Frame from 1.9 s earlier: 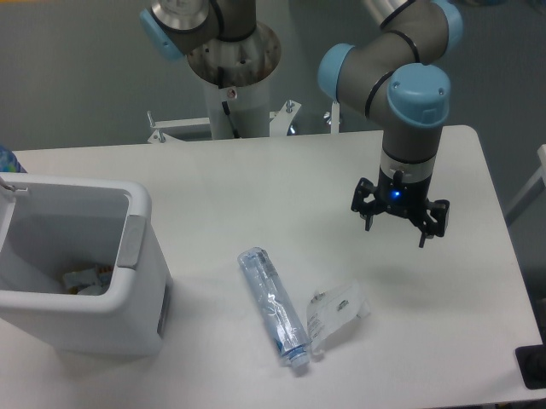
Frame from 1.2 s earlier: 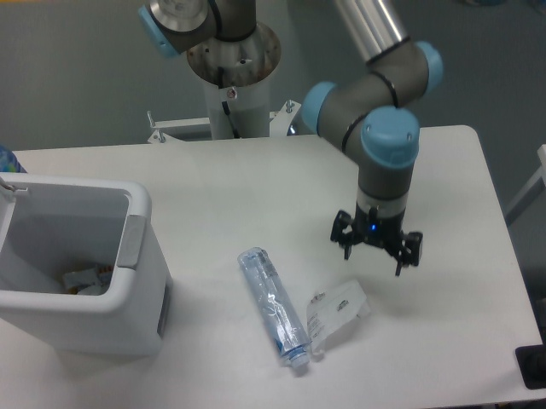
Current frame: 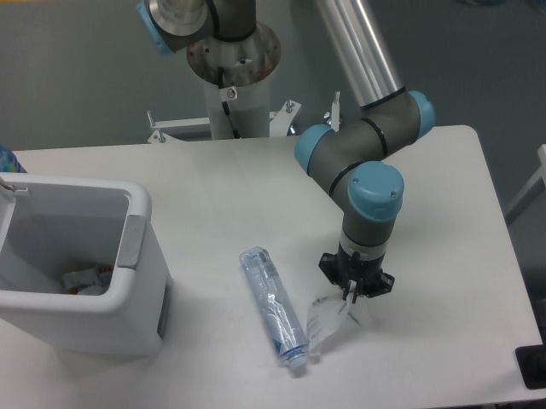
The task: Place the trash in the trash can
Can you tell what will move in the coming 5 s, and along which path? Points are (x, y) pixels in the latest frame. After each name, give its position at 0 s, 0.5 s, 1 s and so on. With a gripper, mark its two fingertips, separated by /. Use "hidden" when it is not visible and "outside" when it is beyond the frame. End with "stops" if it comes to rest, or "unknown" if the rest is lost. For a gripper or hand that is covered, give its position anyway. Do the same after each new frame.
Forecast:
white plastic wrapper: (336, 320) (358, 331) (374, 330) (325, 318) (233, 299) (160, 284) (128, 278) (96, 271) (89, 269) stops
gripper: (351, 296)/(351, 296) (355, 299)/(355, 299) (370, 299)/(370, 299) (338, 289)/(338, 289) (240, 262)/(240, 262) (131, 231)/(131, 231) (113, 219)/(64, 185) (154, 223)/(95, 193) (312, 266)/(247, 251) (351, 299)/(293, 292) (335, 317)/(284, 313)

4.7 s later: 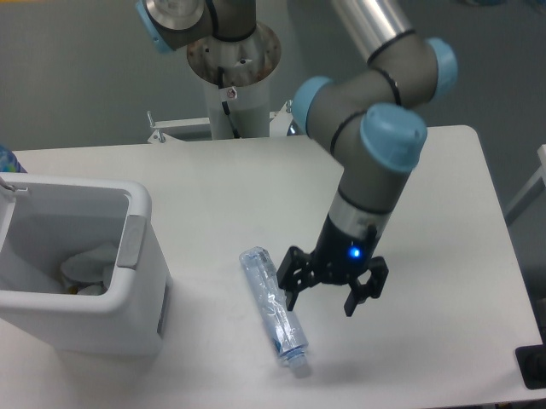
clear plastic bottle: (274, 306) (274, 306) (274, 306) (274, 306) (274, 306) (277, 303) (280, 301) (282, 298) (279, 284) (254, 265) (202, 244)
gripper: (348, 309)/(294, 305) (326, 316)/(277, 314) (327, 338)/(280, 341) (339, 357)/(293, 367) (320, 359)/(283, 366) (313, 359)/(288, 364) (299, 359)/(295, 360) (302, 358)/(302, 358) (309, 346)/(309, 346) (283, 320)/(283, 320) (215, 274)/(215, 274)

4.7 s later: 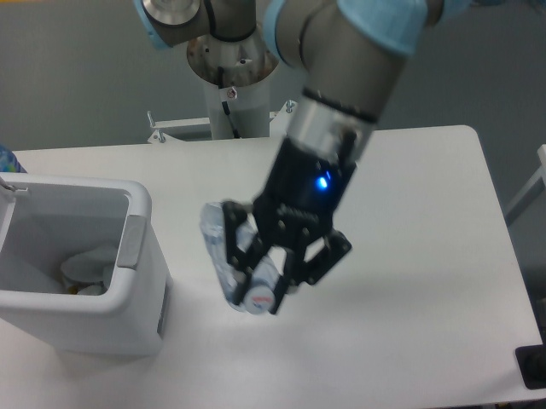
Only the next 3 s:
clear plastic bottle: (237, 257) (174, 233) (73, 228) (38, 241) (45, 266) (60, 281) (57, 281)
gripper: (257, 306)/(257, 306) (170, 261)/(170, 261) (61, 257)/(61, 257) outside (29, 294)/outside (109, 283)/(31, 240) (307, 289)/(236, 269)

